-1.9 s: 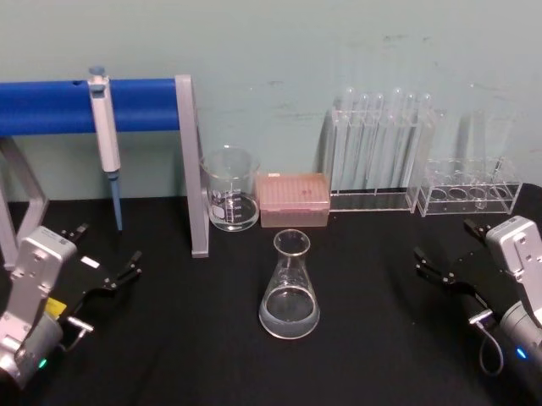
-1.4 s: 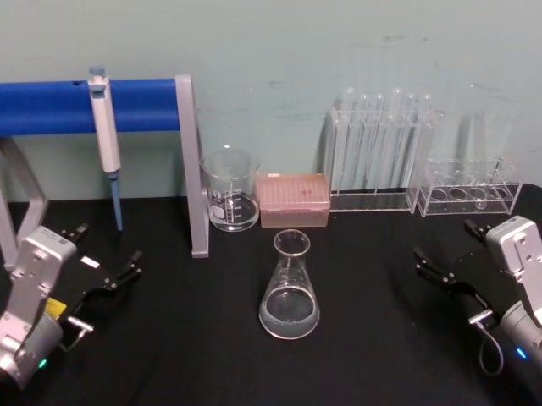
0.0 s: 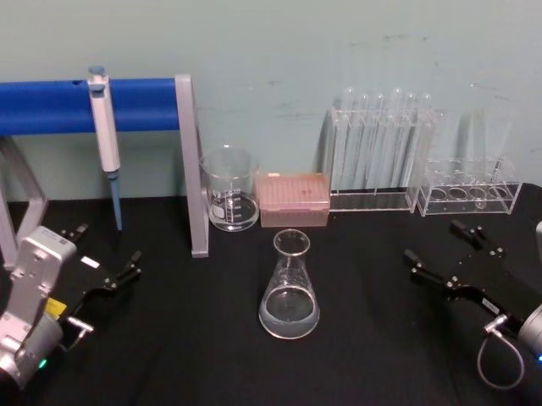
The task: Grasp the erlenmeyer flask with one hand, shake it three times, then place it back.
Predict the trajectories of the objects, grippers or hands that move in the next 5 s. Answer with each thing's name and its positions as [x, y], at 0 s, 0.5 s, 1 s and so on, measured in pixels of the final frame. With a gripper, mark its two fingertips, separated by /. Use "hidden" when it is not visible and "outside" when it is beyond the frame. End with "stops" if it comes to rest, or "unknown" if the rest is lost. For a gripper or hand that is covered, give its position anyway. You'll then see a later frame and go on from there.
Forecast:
robot's right gripper: [413, 252]/[459, 223] [376, 269]/[415, 233] [347, 277]/[381, 238] [325, 281]/[356, 241] [310, 285]/[339, 245] [297, 283]/[325, 244] [286, 279]/[314, 240] [274, 275]/[301, 236] [271, 274]/[299, 235] stops

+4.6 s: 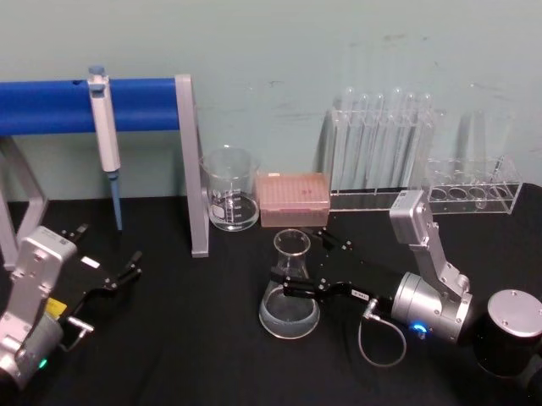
glass erlenmeyer flask: [290, 288] [290, 288] [290, 288] [291, 286] [295, 283] [299, 273] [300, 254] [303, 243] [293, 250] [265, 276] [247, 291]
robot's right gripper: [273, 271]/[301, 232] [273, 271]/[301, 233] [275, 268]/[298, 236] [280, 260]/[293, 243] [280, 260]/[293, 243] [289, 248]/[303, 231] [289, 227]/[303, 210] [297, 212]/[313, 196] [293, 216]/[308, 199] [258, 246]/[271, 225] [235, 270]/[246, 246]

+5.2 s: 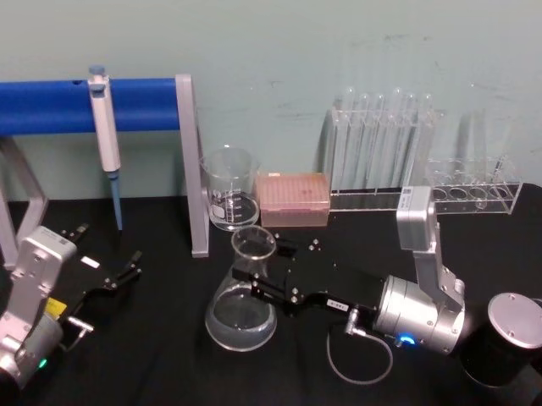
glass erlenmeyer flask: [244, 293] [270, 263] [337, 235] [392, 228] [370, 229] [315, 243] [267, 266] [249, 275] [246, 275] [282, 253] [329, 230]
robot's right gripper: [235, 267]/[247, 244] [258, 238]/[273, 218] [324, 206]/[344, 192] [385, 195]/[407, 184] [377, 195]/[399, 183] [314, 207]/[333, 192] [260, 236]/[277, 216] [241, 247]/[256, 226] [236, 248]/[251, 226] [258, 231]/[274, 212] [317, 201]/[335, 187]

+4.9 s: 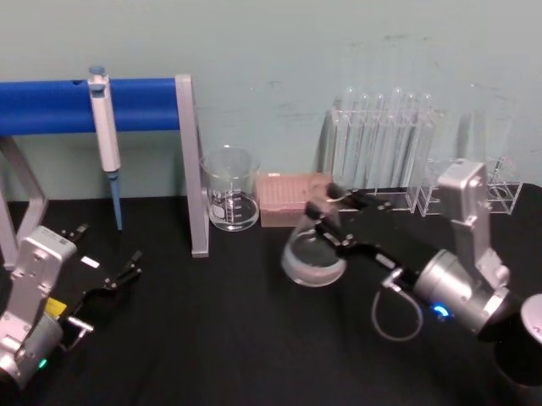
glass erlenmeyer flask: [318, 233] [377, 217] [390, 216] [362, 226] [308, 247] [293, 258] [291, 259] [291, 261] [293, 271] [293, 281] [291, 288]
robot's right gripper: [304, 206]/[322, 191] [369, 186]/[389, 175] [387, 183]/[408, 173] [362, 193]/[382, 180] [308, 214]/[326, 198] [285, 228]/[302, 210] [284, 230]/[300, 212] [283, 230]/[299, 213] [283, 239]/[299, 222] [283, 252]/[298, 235] [280, 260]/[295, 243]

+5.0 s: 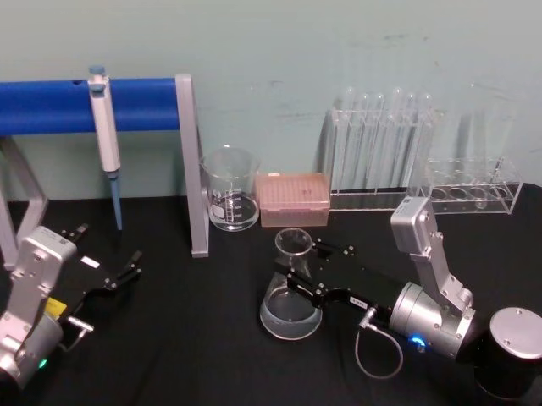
robot's right gripper: [280, 260]/[295, 243] [280, 262]/[294, 245] [279, 267]/[293, 250] [279, 269]/[293, 252] [278, 270]/[292, 252] [278, 270]/[293, 252] [272, 278]/[299, 245] [270, 281]/[302, 243] [272, 283]/[303, 244] [296, 294]/[325, 253] [341, 270]/[375, 235]

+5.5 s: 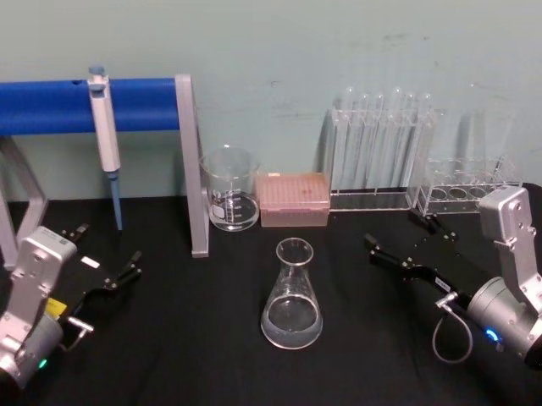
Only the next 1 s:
robot's right gripper: [367, 239]/[410, 213] [375, 236]/[421, 217] [376, 238]/[422, 221]

